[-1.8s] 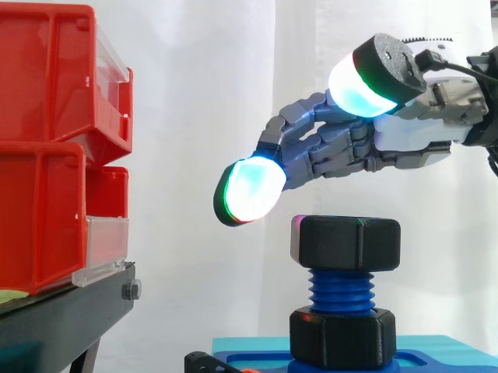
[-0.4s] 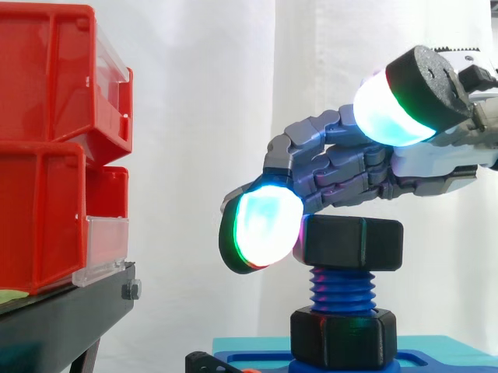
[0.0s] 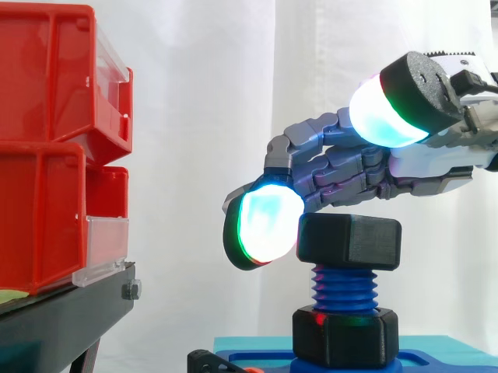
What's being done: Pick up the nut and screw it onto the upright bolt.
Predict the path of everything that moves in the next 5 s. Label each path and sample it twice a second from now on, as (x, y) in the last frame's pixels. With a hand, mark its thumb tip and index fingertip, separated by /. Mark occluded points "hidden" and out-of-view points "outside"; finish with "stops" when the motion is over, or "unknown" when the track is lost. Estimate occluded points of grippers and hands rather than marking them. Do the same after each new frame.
robot hand with glowing fingertips: (360, 126)/(258, 253) (354, 127)/(266, 250) (351, 124)/(279, 249) (345, 107)/(291, 229) (345, 68)/(231, 193) (352, 87)/(242, 213) (359, 106)/(252, 233) (360, 117)/(263, 242) (358, 124)/(277, 246) (356, 122)/(256, 234) (355, 110)/(231, 224)

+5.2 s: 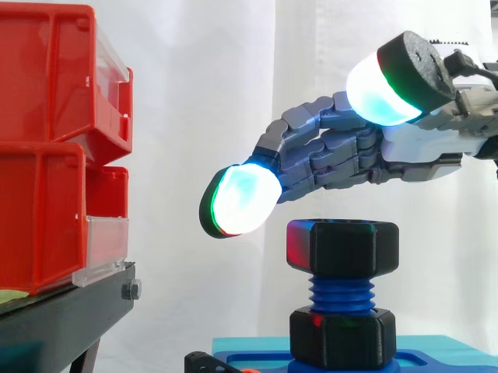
robot hand with glowing fingertips: (356, 104)/(226, 223) (363, 105)/(239, 236) (364, 118)/(250, 246) (358, 136)/(261, 252) (352, 119)/(249, 236) (354, 86)/(232, 224) (360, 92)/(238, 233) (366, 98)/(244, 242) (364, 111)/(258, 245) (362, 124)/(271, 247) (362, 141)/(310, 253)

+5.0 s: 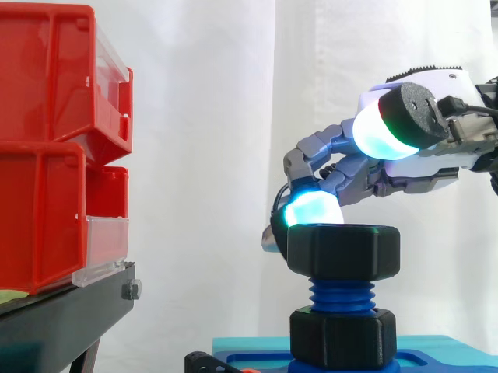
robot hand with glowing fingertips: (362, 141)/(310, 253) (352, 97)/(274, 207) (348, 46)/(231, 166) (360, 71)/(232, 200) (363, 90)/(244, 218) (365, 103)/(257, 228) (366, 115)/(269, 238) (365, 139)/(305, 250) (370, 129)/(280, 252) (375, 119)/(254, 254) (378, 116)/(240, 256)

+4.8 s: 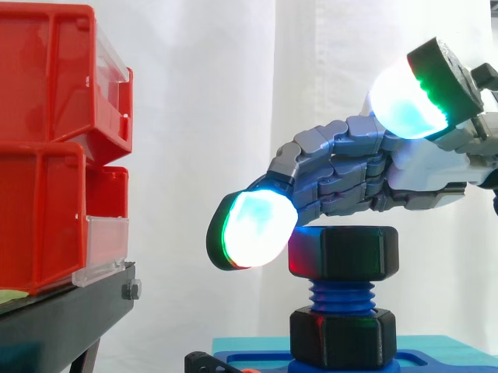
robot hand with glowing fingertips: (378, 113)/(239, 255) (378, 120)/(241, 257) (374, 136)/(264, 264) (370, 148)/(277, 267) (369, 120)/(252, 241) (375, 101)/(242, 239) (376, 115)/(242, 253) (374, 135)/(255, 262) (372, 144)/(270, 263) (363, 113)/(251, 226) (368, 91)/(239, 223)

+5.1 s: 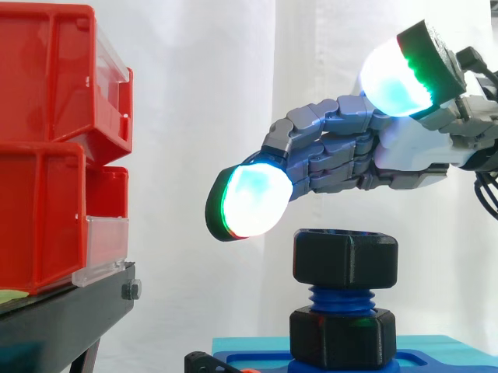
robot hand with glowing fingertips: (370, 89)/(238, 225) (376, 105)/(253, 246) (376, 119)/(261, 250) (373, 127)/(267, 251) (375, 137)/(294, 254) (378, 147)/(326, 257) (379, 155)/(343, 257) (375, 141)/(268, 229) (374, 113)/(235, 204) (375, 123)/(232, 217) (378, 144)/(233, 240)

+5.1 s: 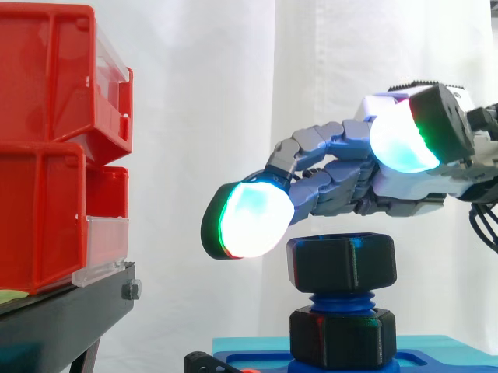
robot hand with glowing fingertips: (378, 148)/(233, 244) (382, 167)/(238, 256) (382, 171)/(238, 258) (377, 172)/(254, 261) (372, 173)/(274, 264) (365, 157)/(268, 245) (357, 129)/(246, 212) (356, 120)/(237, 206) (362, 136)/(251, 230) (368, 152)/(265, 254) (365, 158)/(287, 256)

